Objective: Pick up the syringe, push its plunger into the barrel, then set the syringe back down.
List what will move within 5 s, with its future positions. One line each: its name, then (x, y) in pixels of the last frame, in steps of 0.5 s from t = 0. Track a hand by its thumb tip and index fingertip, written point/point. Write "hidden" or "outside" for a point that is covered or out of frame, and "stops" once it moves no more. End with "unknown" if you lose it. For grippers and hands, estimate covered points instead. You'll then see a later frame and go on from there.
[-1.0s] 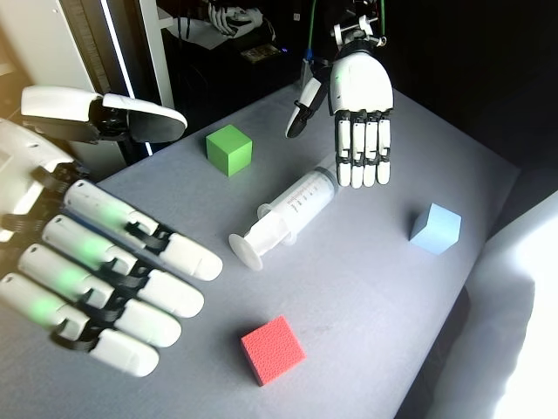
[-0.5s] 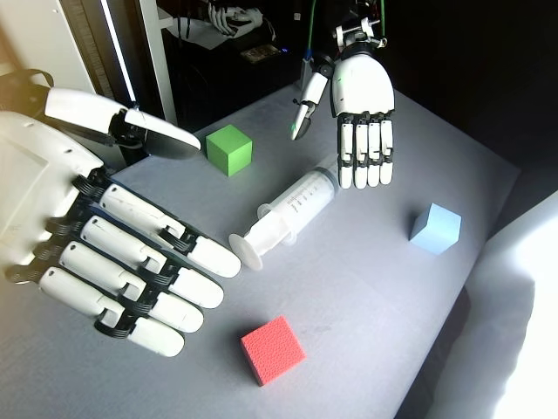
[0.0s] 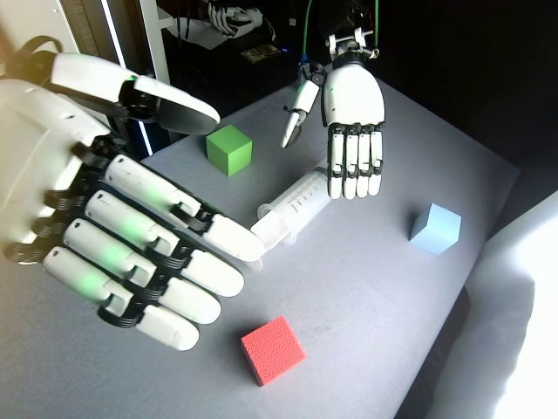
large clear plastic syringe: (290, 209) (290, 210) (290, 211) (289, 211) (287, 210) (284, 208) (286, 204) (294, 204) (300, 202) (305, 199) (310, 195)
left robot hand: (217, 121)/(262, 251) (211, 146)/(245, 270) (205, 172)/(228, 288) (198, 174)/(220, 290) (192, 161)/(218, 282) (190, 152)/(219, 276) (186, 149)/(217, 269) (184, 146)/(217, 261) (198, 186)/(226, 273) (219, 188)/(246, 267) (235, 175)/(262, 254)
right robot hand: (285, 146)/(335, 196) (288, 161)/(332, 211) (291, 177)/(330, 225) (290, 184)/(326, 227) (286, 185)/(321, 222) (282, 184)/(316, 217) (286, 177)/(319, 213) (295, 175)/(332, 212) (299, 172)/(340, 210) (302, 170)/(344, 209) (308, 169)/(350, 207)

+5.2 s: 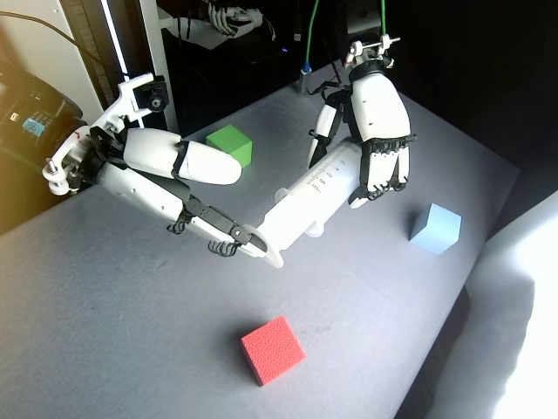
large clear plastic syringe: (312, 193) (311, 189) (311, 184) (307, 184) (300, 189) (293, 194) (291, 196) (292, 204) (291, 208) stops
left robot hand: (239, 173)/(266, 251) (237, 148)/(270, 231) (234, 123)/(273, 212) (229, 112)/(272, 207) (221, 122)/(262, 223) (212, 132)/(253, 240) (211, 135)/(252, 239) (210, 128)/(259, 223) (207, 146)/(273, 187) (206, 160)/(283, 160) (210, 155)/(282, 152)
right robot hand: (311, 168)/(353, 206) (307, 166)/(347, 206) (302, 164)/(340, 207) (296, 166)/(333, 208) (289, 172)/(323, 212) (281, 178)/(313, 216) (279, 180)/(311, 217) (278, 184)/(316, 224) (292, 181)/(329, 223) (303, 168)/(345, 216) (299, 137)/(341, 193)

